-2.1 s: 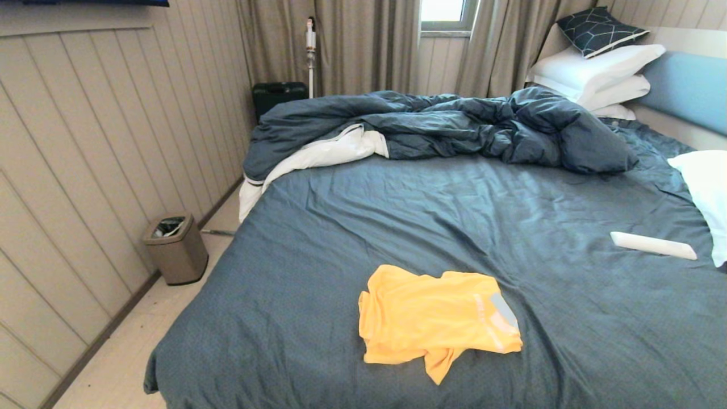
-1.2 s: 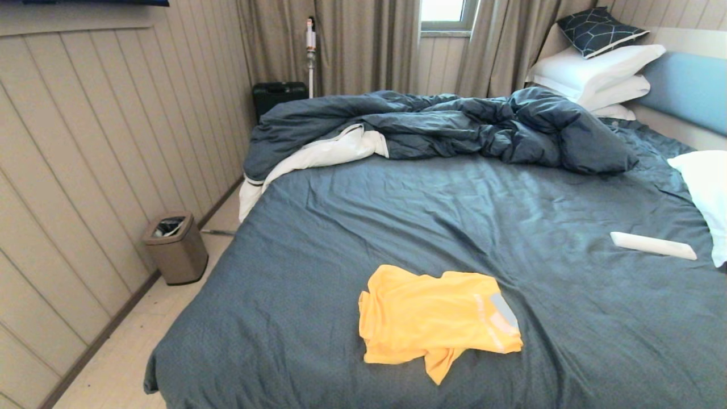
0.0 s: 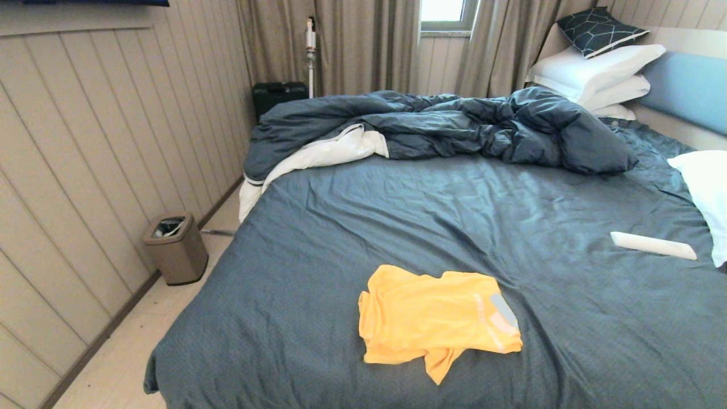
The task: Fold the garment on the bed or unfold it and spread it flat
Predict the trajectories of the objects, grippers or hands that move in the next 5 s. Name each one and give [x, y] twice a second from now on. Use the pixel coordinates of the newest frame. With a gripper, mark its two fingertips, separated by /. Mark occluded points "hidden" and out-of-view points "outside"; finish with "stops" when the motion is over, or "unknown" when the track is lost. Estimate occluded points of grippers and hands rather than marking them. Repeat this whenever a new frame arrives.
robot's right gripper: outside outside outside outside outside [534, 204]/[536, 204] [429, 284]/[440, 281] [383, 307]/[420, 291] [362, 313]/[406, 294] [364, 317]/[400, 300] [385, 306]/[387, 305]

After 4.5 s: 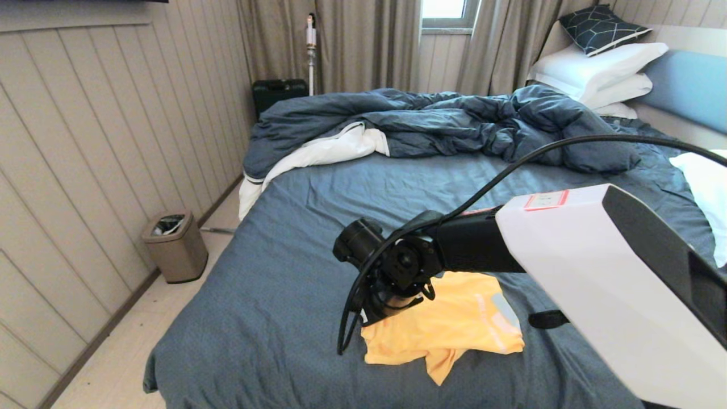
yellow T-shirt: [436, 317] [438, 317] [440, 316] [448, 313] [466, 311] [480, 312] [485, 313] [493, 314] [501, 314] stops
robot's right gripper: [365, 316]/[399, 301] [385, 305]/[387, 304] [404, 277]/[406, 277] [486, 245]/[488, 245] [561, 256]/[563, 256] [587, 264]/[589, 264] [596, 279]/[598, 280] [628, 284]/[630, 284] [616, 289]/[646, 295] [608, 274]/[652, 282] [562, 245]/[563, 245]

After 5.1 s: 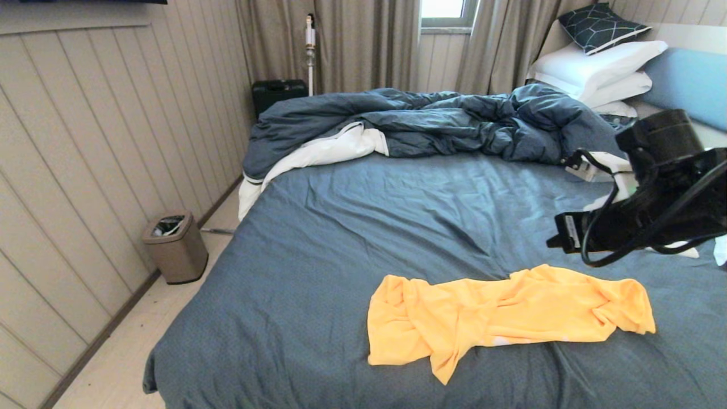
yellow T-shirt: [503, 314] [503, 314] [503, 314] [503, 314] [503, 314] [503, 314] [503, 314] [503, 310] [501, 306] [503, 299] [503, 298]
robot's right gripper: [543, 242]/[544, 242] [457, 255]/[473, 248] [426, 292]/[457, 271] [413, 313]/[449, 286] [412, 329]/[449, 297] [424, 324]/[446, 305] [434, 314]/[436, 313] [436, 270]/[438, 269] [425, 246]/[427, 246] [433, 237]/[435, 237] [420, 243]/[442, 236]

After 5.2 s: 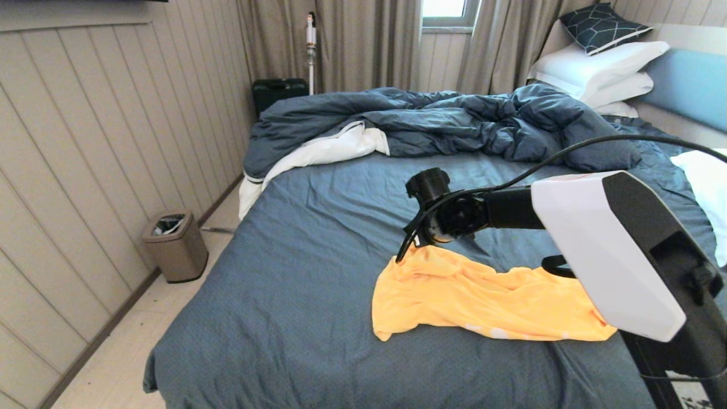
robot's left gripper: outside outside outside outside [175, 277]/[176, 277] [333, 291]/[346, 288] [351, 303]/[387, 294] [358, 305]/[401, 298] [367, 305]/[408, 299] [393, 310]/[395, 310] [380, 312]/[380, 312]
robot's right gripper: [419, 236]/[447, 228] [421, 219]/[461, 210] [454, 211]/[475, 209] [563, 229]/[565, 229] [557, 200]/[559, 200] [530, 192]/[532, 193] [519, 195]/[520, 196] stops

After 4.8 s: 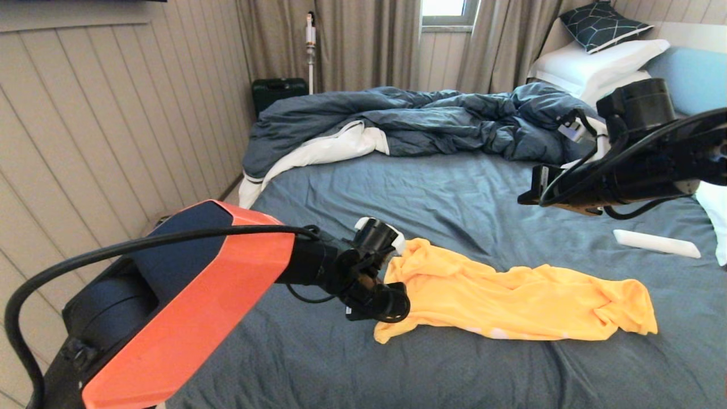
yellow T-shirt: [504, 298] [495, 296] [469, 301] [437, 309] [421, 317] [404, 324] [392, 329] stops
robot's left gripper: [389, 314]/[390, 313] [350, 300]/[351, 300] [303, 306]/[304, 306] [260, 326]/[261, 326] [225, 361]/[226, 361] [221, 363]/[222, 362] [209, 358]/[241, 354] [210, 298]/[254, 293] [264, 270]/[286, 270] [287, 296]/[292, 299] [294, 298]/[320, 323]

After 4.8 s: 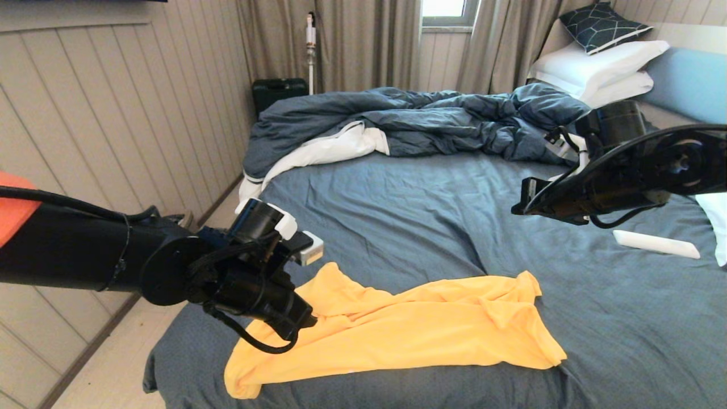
yellow T-shirt: [392, 329] [392, 329] [392, 329] [392, 329] [392, 324] [389, 318] stops
robot's left gripper: [291, 302]/[312, 321] [294, 282]/[320, 316] [290, 278]/[317, 315] [297, 289]/[311, 308] [305, 270]/[307, 271] [297, 260]/[298, 261] [296, 261]/[300, 265] [281, 244]/[306, 259] [261, 221]/[299, 233] [269, 253]/[307, 267] [286, 257]/[288, 257]
robot's right gripper: [513, 210]/[514, 210] [511, 212]/[513, 213] [510, 214]/[512, 214] [510, 216]/[511, 217] stops

